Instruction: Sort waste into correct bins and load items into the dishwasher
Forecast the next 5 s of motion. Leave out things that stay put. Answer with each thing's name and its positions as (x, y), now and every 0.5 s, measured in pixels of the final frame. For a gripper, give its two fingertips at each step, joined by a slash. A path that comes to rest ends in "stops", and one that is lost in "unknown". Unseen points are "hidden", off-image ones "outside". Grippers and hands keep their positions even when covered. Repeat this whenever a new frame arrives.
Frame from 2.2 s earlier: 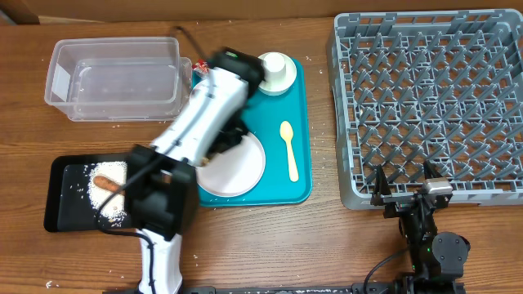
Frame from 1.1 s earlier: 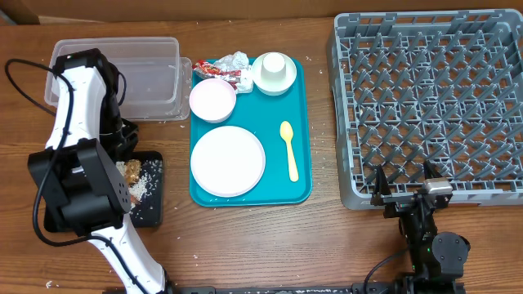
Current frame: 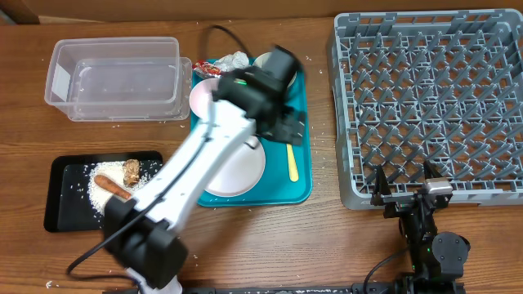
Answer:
robot's left gripper: (253, 128)/(295, 134) (256, 135)/(295, 141) (227, 89)/(268, 87) (197, 74)/(229, 58) (225, 85)/(258, 73) (218, 102)/(254, 90) (121, 123)/(148, 91) (108, 127)/(133, 93) stops
robot's right gripper: (380, 165)/(424, 161) (380, 166)/(424, 161) (380, 166)/(424, 161) (380, 165)/(424, 161) (380, 166)/(424, 161) (380, 165)/(424, 161) (360, 177)/(402, 155) (361, 217)/(394, 171) (364, 130)/(398, 91) (282, 119)/(313, 97) (265, 154)/(294, 132)

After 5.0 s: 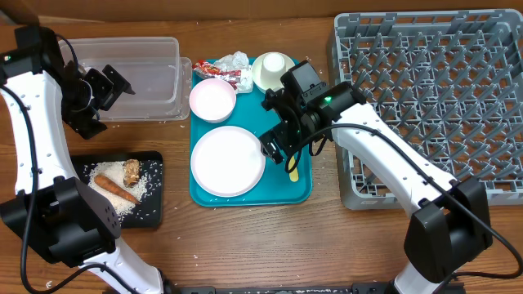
robot's right gripper: (265, 154)/(294, 132) (269, 134)/(305, 128) (279, 146)/(306, 144) (284, 146)/(306, 144) (276, 149)/(296, 146) (282, 148)/(299, 145) (292, 150)/(298, 149) (302, 99)/(310, 99) (289, 145)/(300, 143) (288, 150)/(301, 148) (297, 152)/(301, 151)

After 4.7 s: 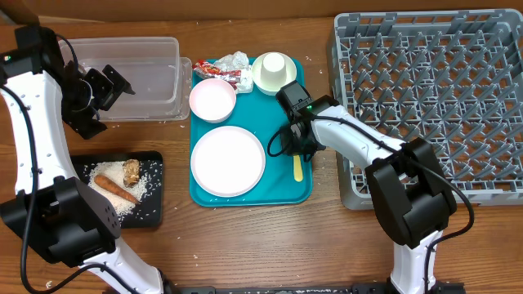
yellow spoon: (297, 151) (294, 140) (337, 45) (369, 32) hidden hidden hidden hidden hidden hidden hidden
robot's right gripper: (294, 149)/(299, 148) (293, 134)/(297, 133) (360, 29)/(365, 30) (356, 38)/(367, 39) (338, 53)/(369, 54) (266, 81)/(296, 80) (262, 136)/(279, 133) (258, 153)/(275, 152) (254, 162)/(269, 163) (260, 169)/(269, 170) (259, 171)/(269, 172)

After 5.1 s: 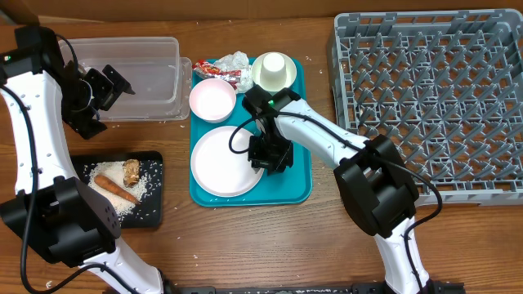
pale pink plate: (228, 161) (227, 165) (250, 134) (297, 63) (382, 29) (418, 34) (412, 35) (401, 44) stops
robot's right gripper: (258, 172)/(269, 174) (255, 178)/(264, 179) (272, 168)/(272, 168) (336, 79)/(336, 79) (455, 23)/(455, 23) (463, 52)/(463, 52) (445, 54)/(446, 54) (405, 48)/(448, 57) outside/(380, 11) (269, 60)/(306, 60) (254, 57)/(290, 55)

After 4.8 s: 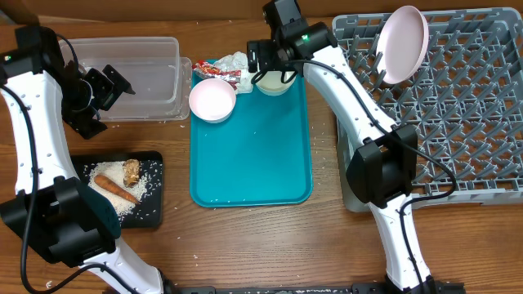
white cup: (274, 67) (274, 67) hidden hidden hidden hidden (492, 98) stops
robot's right gripper: (253, 61)/(290, 58) (255, 60)/(290, 58) (262, 65)/(286, 64) (271, 52)/(296, 52) outside outside (496, 55)/(510, 79) (324, 27)/(358, 32) (266, 96)/(294, 83) (260, 88)/(287, 73) (264, 106)/(284, 95)

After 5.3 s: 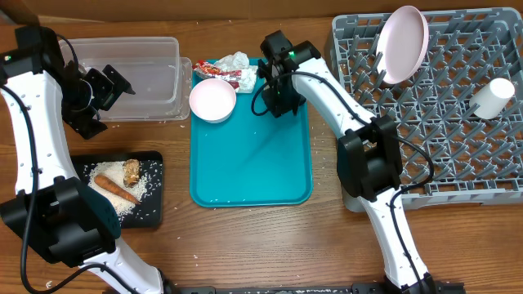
white bowl: hidden (305, 82) (427, 66) (480, 77) (469, 78) (458, 80) (447, 82) (456, 94) (464, 111) hidden hidden
red foil wrapper: (218, 73) (231, 72) stops
crumpled white napkin: (236, 69) (252, 71) stops
robot's right gripper: (276, 112)/(286, 107) (285, 85)/(285, 84) (421, 51)/(421, 51) (479, 65)/(479, 65) (456, 71)/(456, 71) (456, 61)/(456, 61) (445, 66)/(445, 67) (460, 75)/(462, 83) (493, 73)/(505, 98) (478, 66)/(498, 88) (287, 61)/(325, 62)

